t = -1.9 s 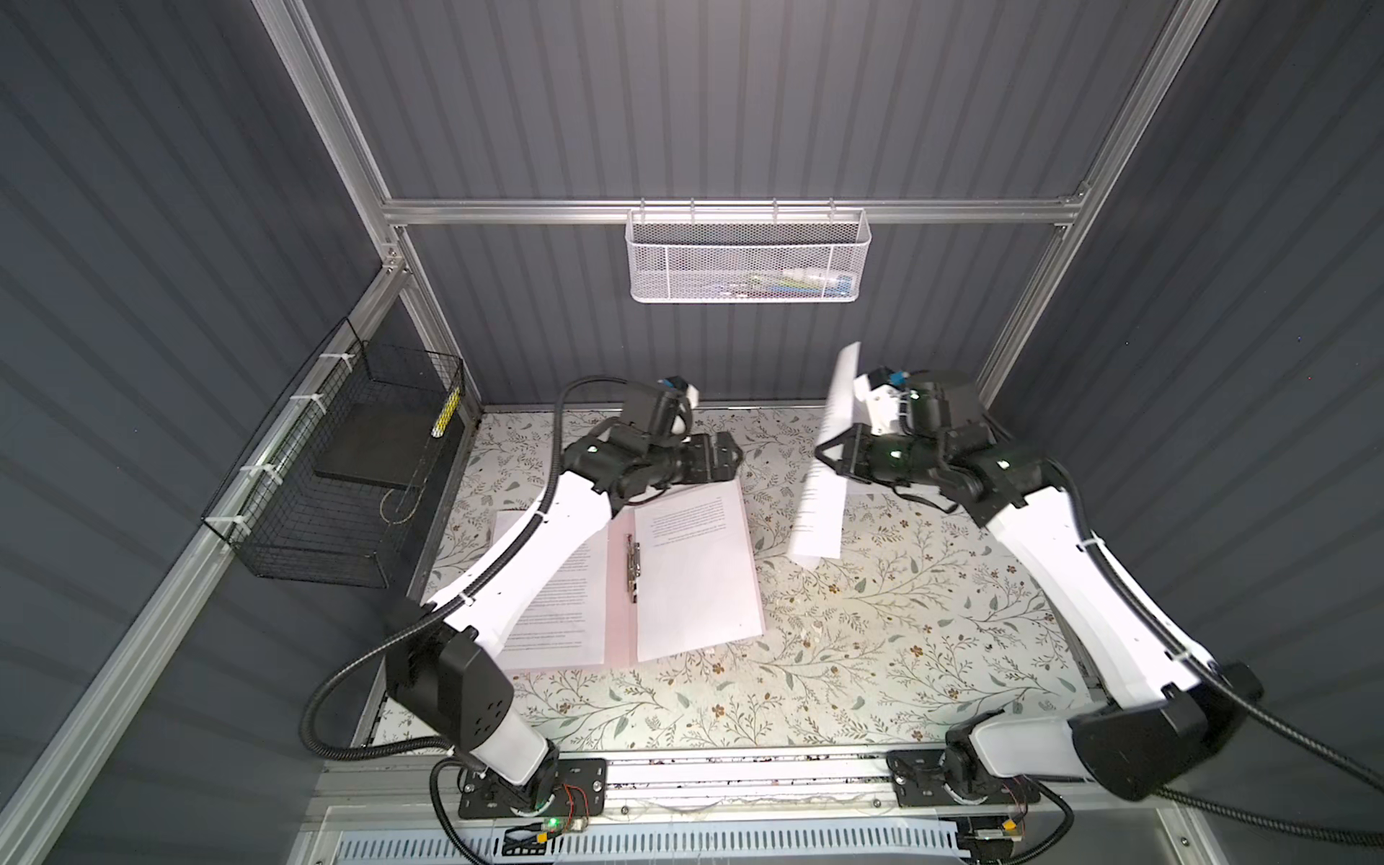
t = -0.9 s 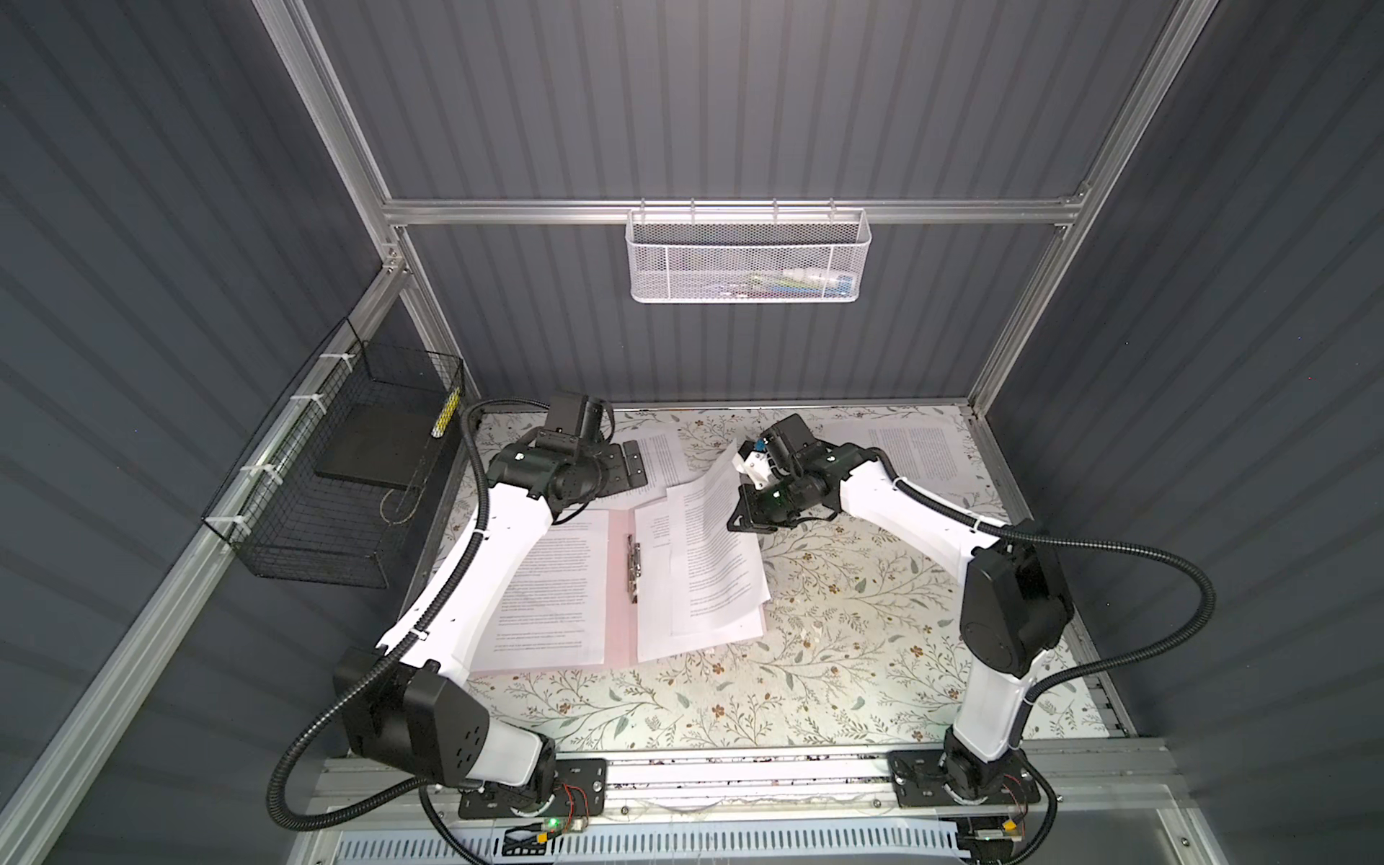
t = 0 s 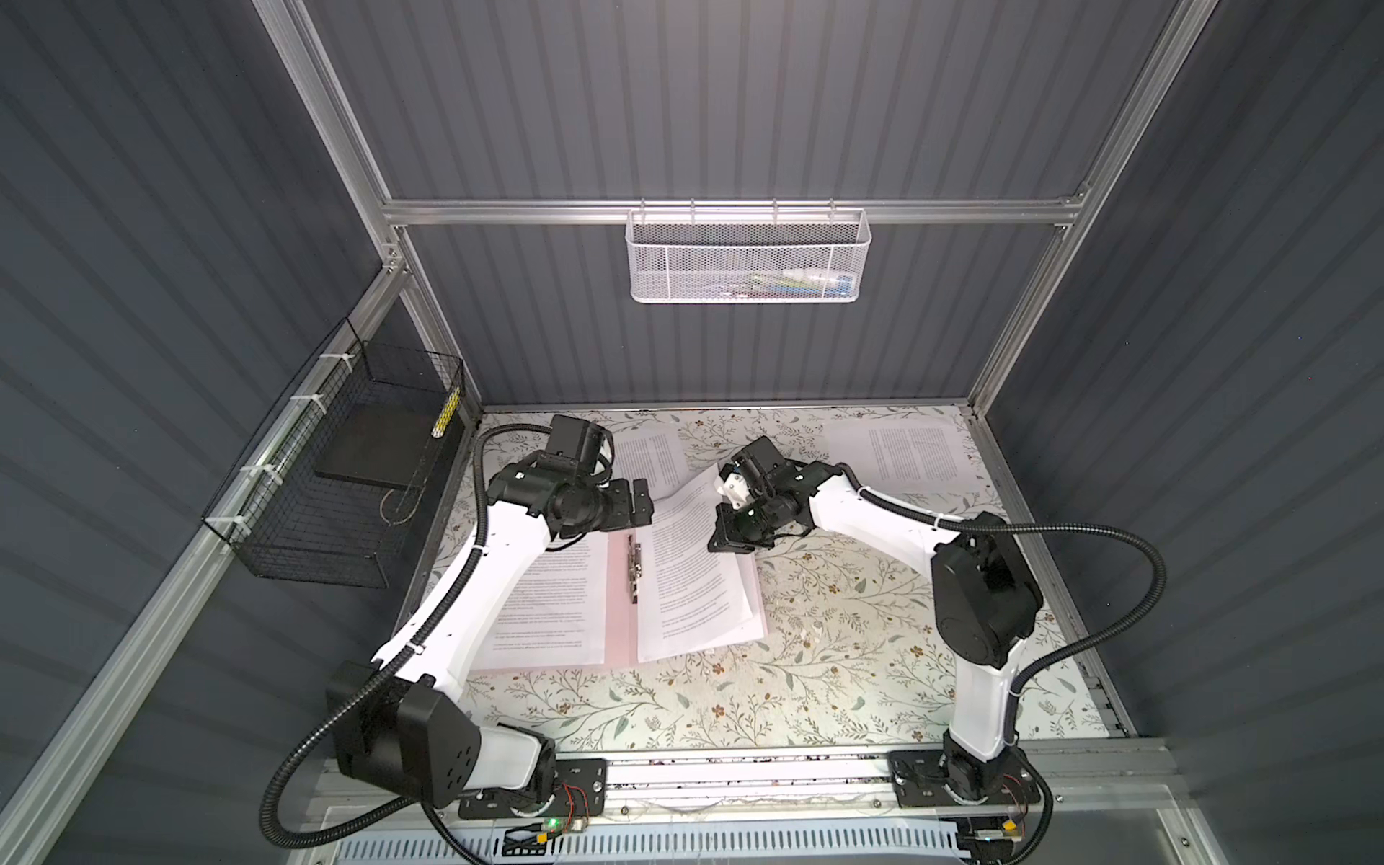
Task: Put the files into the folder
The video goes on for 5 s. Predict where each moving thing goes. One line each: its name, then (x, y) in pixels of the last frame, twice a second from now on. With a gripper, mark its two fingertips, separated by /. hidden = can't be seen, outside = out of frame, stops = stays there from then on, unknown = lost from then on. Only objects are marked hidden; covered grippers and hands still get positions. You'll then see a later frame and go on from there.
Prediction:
printed paper sheet: (902, 454) (902, 454) (902, 454) (902, 454) (902, 454) (902, 454) (892, 469) (870, 502) (873, 531) (877, 541) (879, 544)
robot's left gripper: (595, 519)/(650, 509) (598, 520)/(652, 510) (599, 521)/(654, 512) (602, 518)/(656, 509) (615, 512)/(667, 503) (649, 509)/(699, 502) (654, 511)/(702, 503) (649, 491)/(700, 484) (722, 508)/(775, 515) (820, 536)/(868, 549) (820, 550)/(866, 563)
robot's right gripper: (708, 546)/(708, 546) (707, 550)/(707, 551) (701, 549)/(709, 551) (705, 545)/(739, 550) (779, 488)/(823, 503) (831, 443)/(865, 468) (830, 446)/(861, 475) (824, 483)/(848, 516) (856, 556)/(882, 592) (917, 527)/(942, 569) (935, 522)/(956, 565)

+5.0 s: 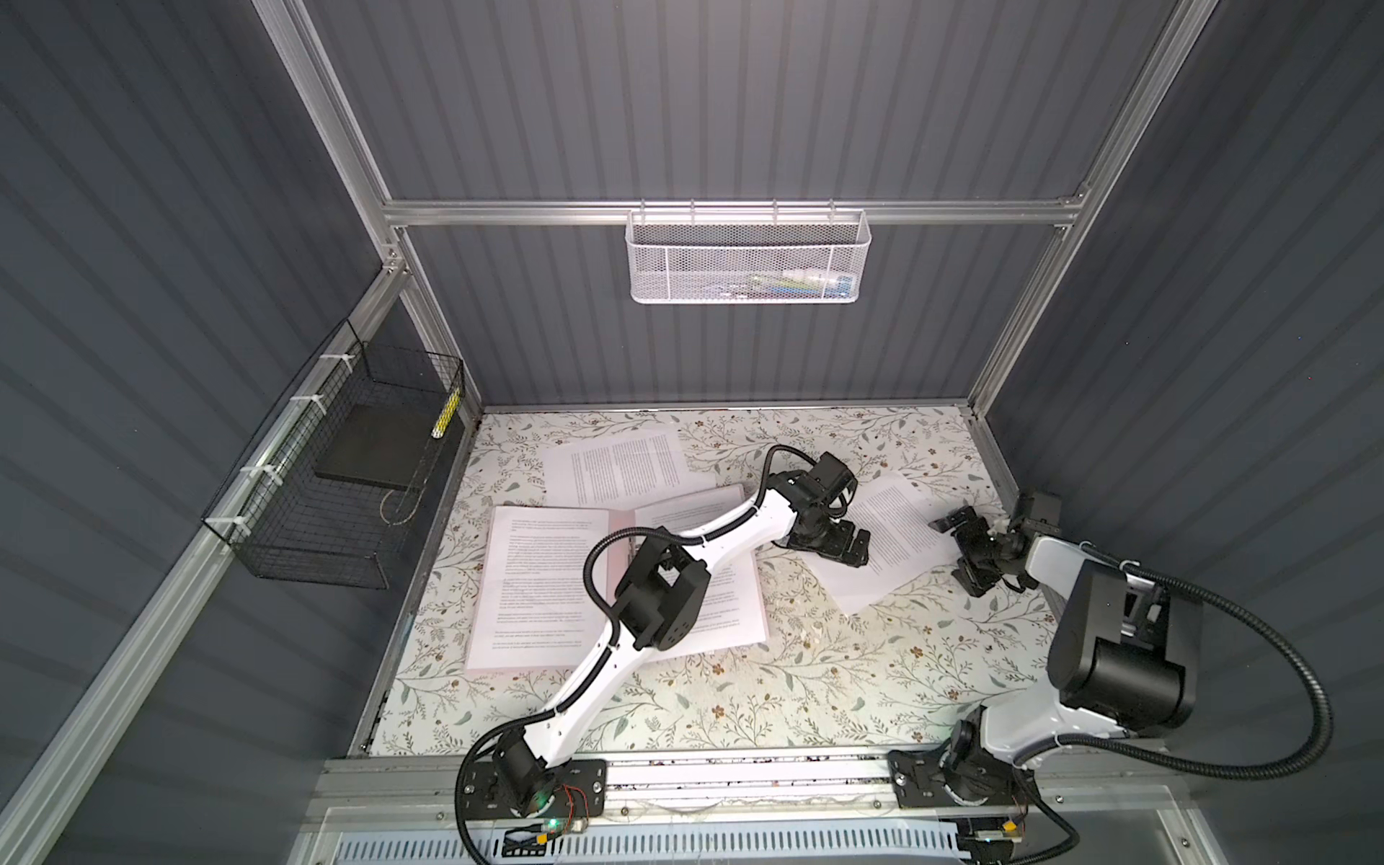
printed paper sheet: (880, 543) (869, 564) (867, 569) (864, 569) (859, 570) (857, 567) (867, 572) (873, 567) (837, 529) (720, 493) (709, 547)
robot's left gripper: (821, 549)/(866, 562) (814, 584)/(862, 596) (812, 594)/(863, 597) (813, 594)/(864, 596) (814, 594)/(865, 596) (816, 594)/(866, 596) (817, 594)/(867, 596) (821, 587)/(872, 591) (725, 479)/(780, 480) (588, 500)/(647, 487) (596, 524)/(654, 516)
robot's right gripper: (935, 522)/(957, 565) (934, 505)/(955, 546) (921, 498)/(951, 534) (899, 512)/(930, 546) (881, 528)/(902, 568) (869, 544)/(887, 585) (886, 559)/(893, 578) (904, 575)/(904, 575) (867, 470)/(867, 471) (738, 487)/(738, 487) (729, 555)/(729, 555)

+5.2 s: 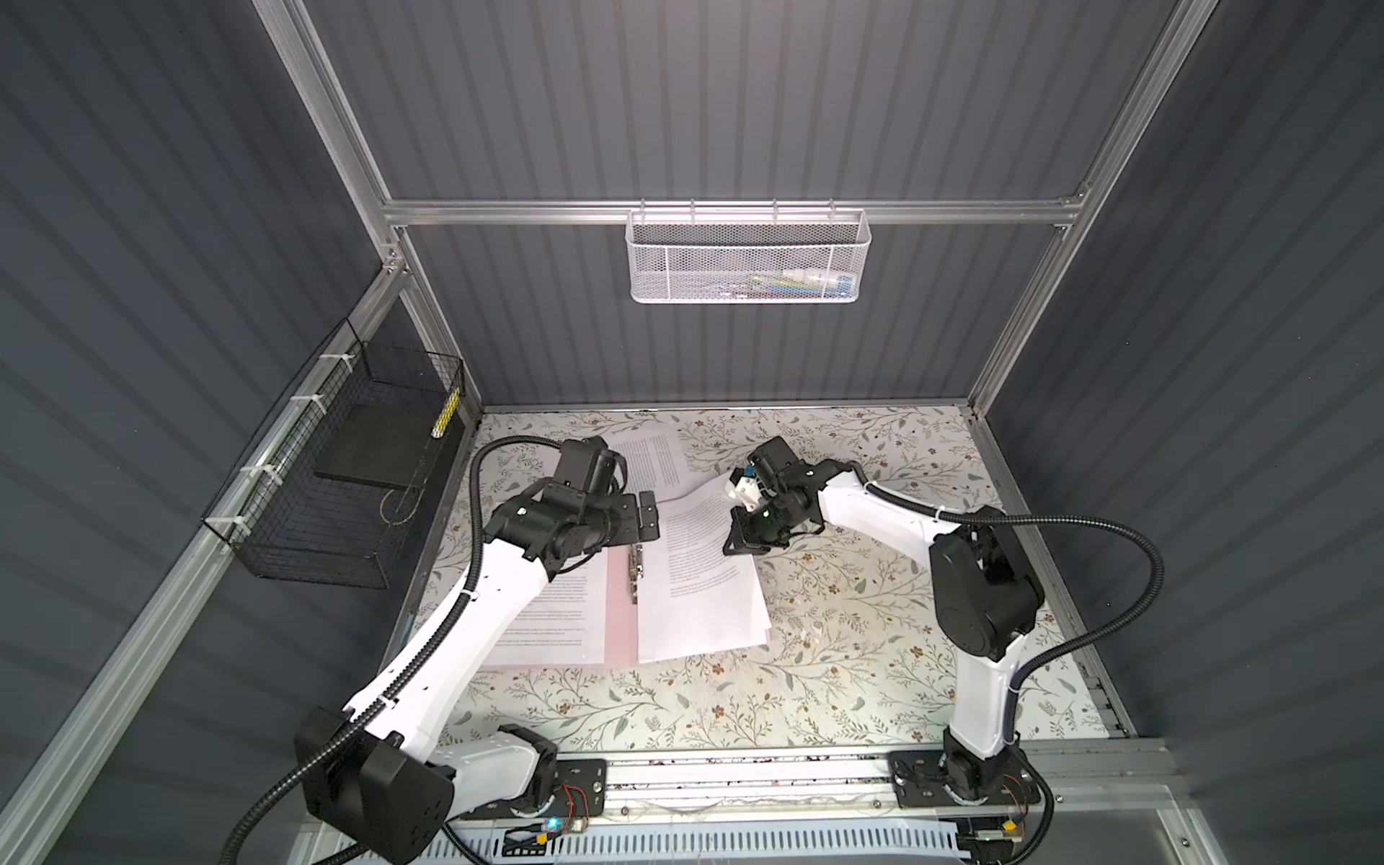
printed paper sheet: (616, 467) (616, 467) (616, 467) (616, 467) (616, 467) (616, 467) (617, 467) (624, 465) (696, 474) (730, 479) (744, 481)
robot's left gripper: (598, 523)/(656, 515) (602, 523)/(659, 515) (604, 527)/(661, 519) (609, 532)/(665, 524) (614, 518)/(669, 509) (600, 478)/(645, 459) (595, 472)/(636, 453) (611, 476)/(650, 458) (685, 470)/(722, 456) (726, 474)/(759, 457) (692, 453)/(729, 434)
robot's right gripper: (724, 550)/(724, 550) (711, 557)/(711, 557) (704, 555)/(707, 555) (699, 547)/(720, 547) (728, 536)/(757, 537) (800, 486)/(840, 500) (811, 490)/(848, 505) (815, 496)/(850, 511) (822, 501)/(856, 519) (814, 495)/(842, 512) (778, 488)/(793, 495)

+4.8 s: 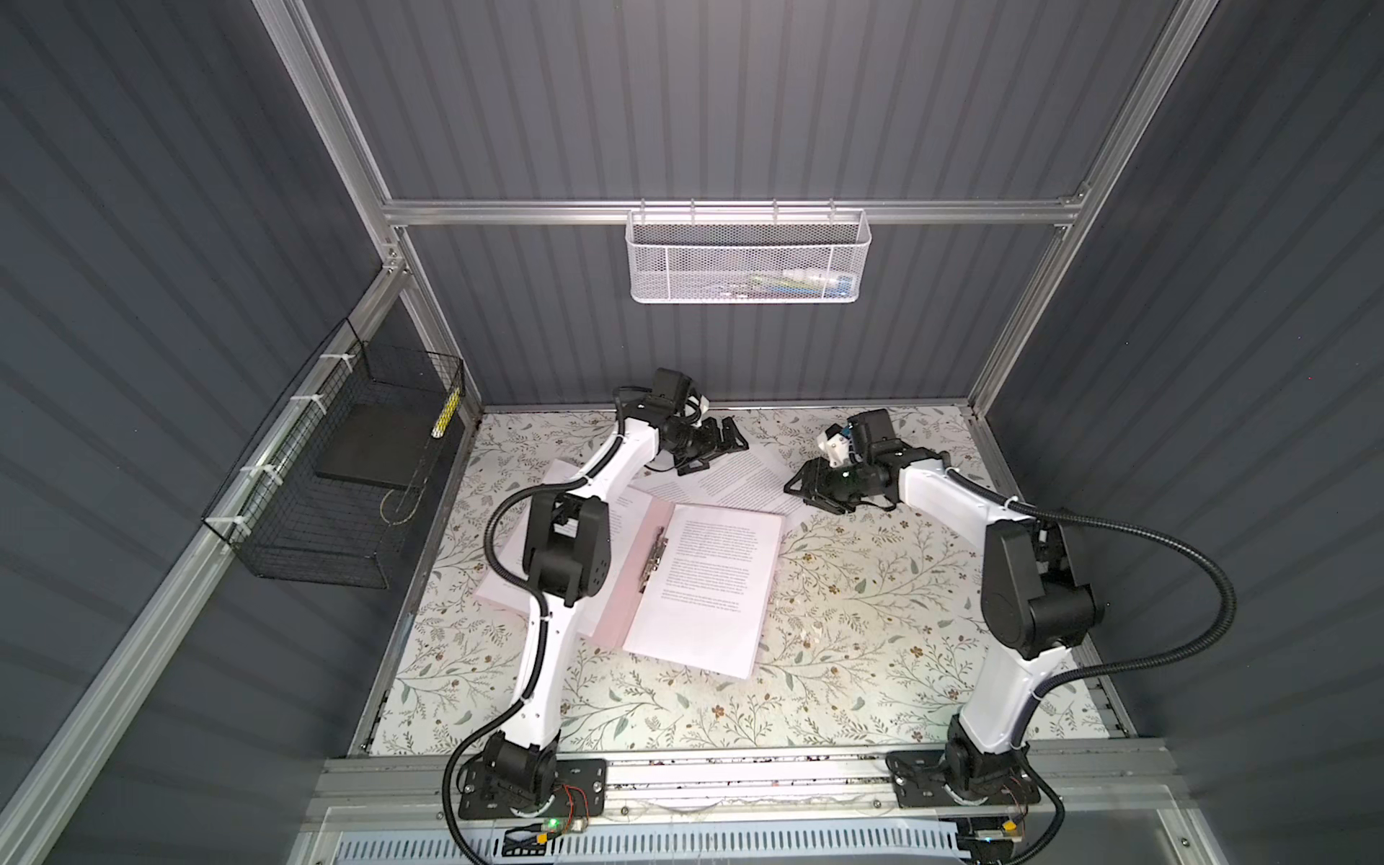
printed paper sheet: (744, 482) (744, 478) (748, 478) (775, 489) (805, 500) (811, 507) (833, 536) (858, 556) (863, 558) (856, 555) (849, 552)
open pink folder: (636, 569) (636, 569) (631, 569) (610, 587) stops
robot's left gripper: (708, 463)/(745, 445) (686, 484)/(724, 465) (678, 500)/(717, 483) (625, 513)/(665, 492) (635, 501)/(673, 479) (655, 471)/(696, 453) (675, 470)/(717, 456) (783, 528)/(828, 532) (788, 544)/(833, 551) (789, 554)/(834, 560) (796, 572)/(844, 574)
robot's right gripper: (786, 487)/(803, 496) (775, 493)/(792, 502) (777, 501)/(794, 514) (823, 501)/(835, 517) (825, 488)/(848, 504) (761, 478)/(796, 498) (790, 530)/(823, 557) (885, 548)/(916, 587) (893, 595)/(920, 643) (879, 580)/(901, 627) (856, 562)/(872, 609)

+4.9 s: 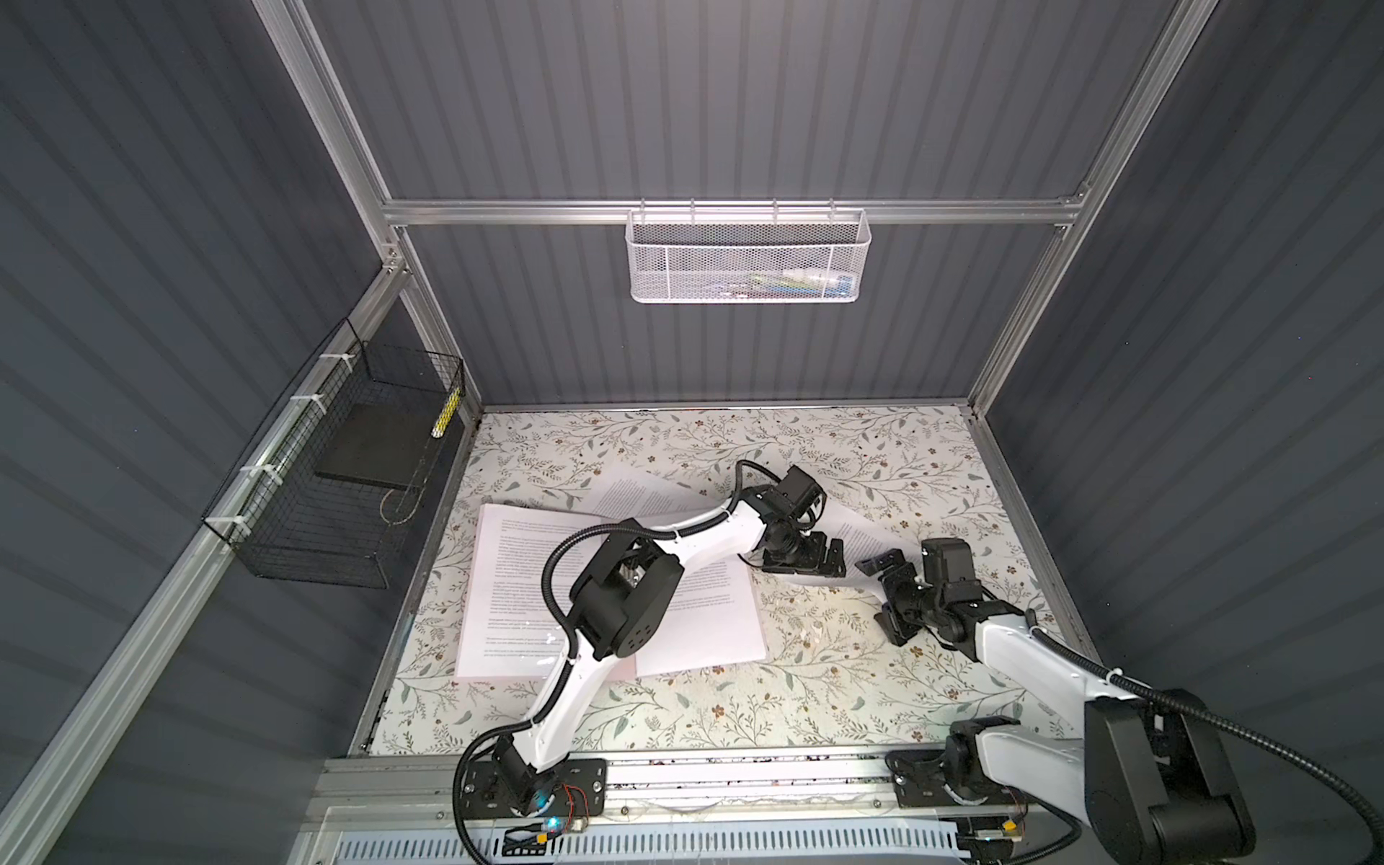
printed paper sheet: (848, 551) (854, 556) (855, 549) (846, 542) (793, 537) (741, 533) (709, 545) (706, 568) (700, 580) stops
robot's left gripper: (795, 572)/(843, 575) (796, 573)/(844, 572) (796, 573)/(844, 572) (798, 577)/(845, 575) (718, 480)/(764, 470) (611, 488)/(671, 487) (589, 497)/(651, 500) (587, 501)/(649, 507) (596, 513)/(656, 520) (611, 534)/(668, 542) (613, 533)/(670, 541)
robot's right gripper: (859, 563)/(876, 609) (864, 565)/(873, 613) (863, 564)/(865, 595) (857, 579)/(857, 579) (864, 499)/(864, 499) (761, 492)/(761, 492) (746, 548)/(746, 548) (739, 549)/(739, 549) (728, 565)/(728, 565) stops

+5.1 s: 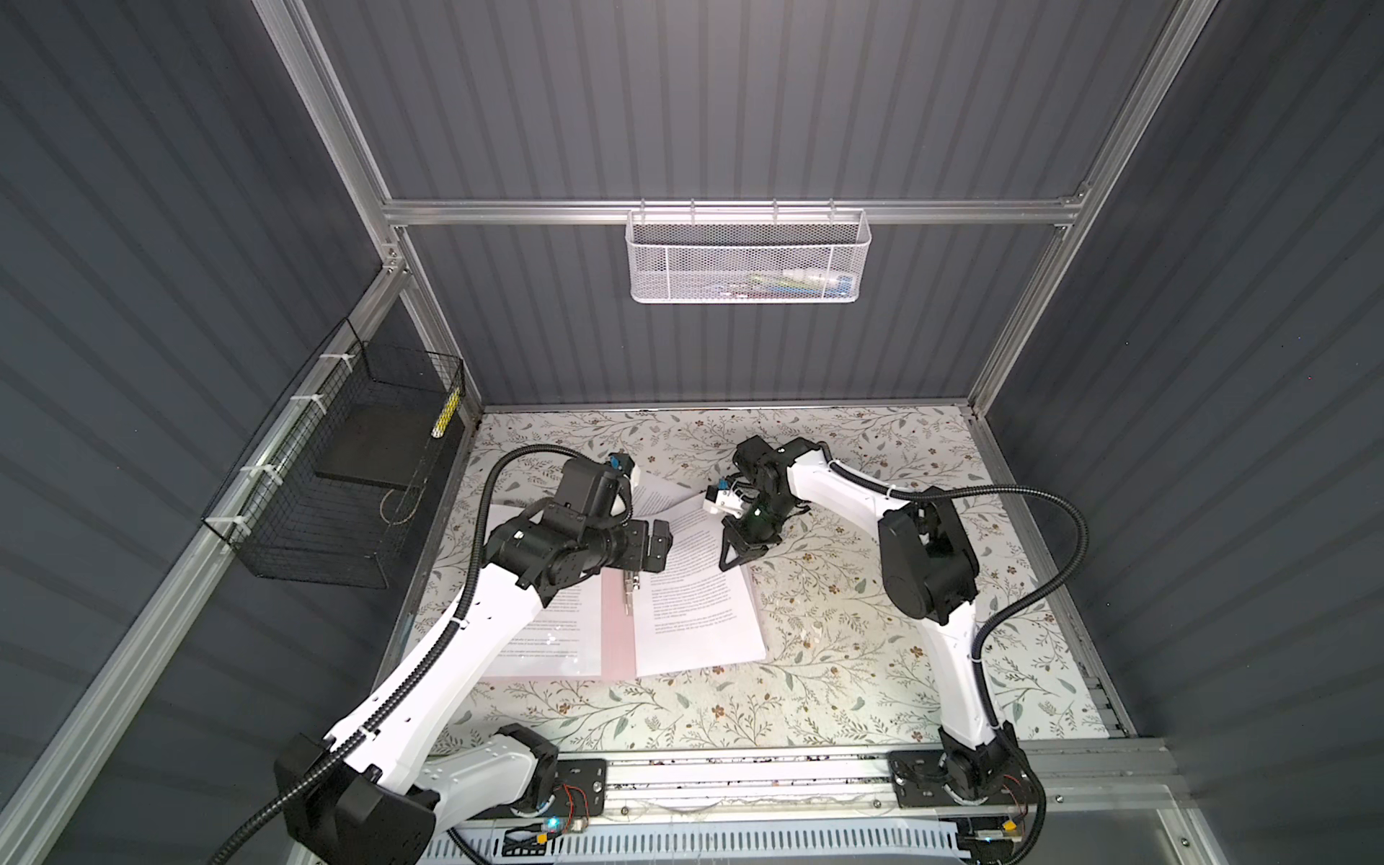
printed paper sheet: (657, 523) (657, 523) (657, 523) (657, 523) (657, 523) (670, 524) (724, 525) (731, 521) (731, 521) (756, 525) (794, 530)
robot's left gripper: (613, 533)/(670, 541) (614, 533)/(671, 541) (613, 534)/(670, 537) (616, 511)/(663, 496) (630, 498)/(673, 485) (658, 487)/(699, 475) (744, 487)/(783, 479) (731, 466)/(768, 449) (686, 478)/(726, 459) (677, 471)/(717, 452) (740, 508)/(783, 500)
robot's right gripper: (719, 568)/(722, 567) (717, 572)/(732, 570) (729, 557)/(767, 545) (772, 541)/(818, 531) (782, 554)/(827, 548) (784, 545)/(827, 546) (800, 541)/(842, 549) (779, 502)/(783, 503) (763, 511)/(764, 511) (789, 524)/(789, 524) (851, 545)/(851, 545)

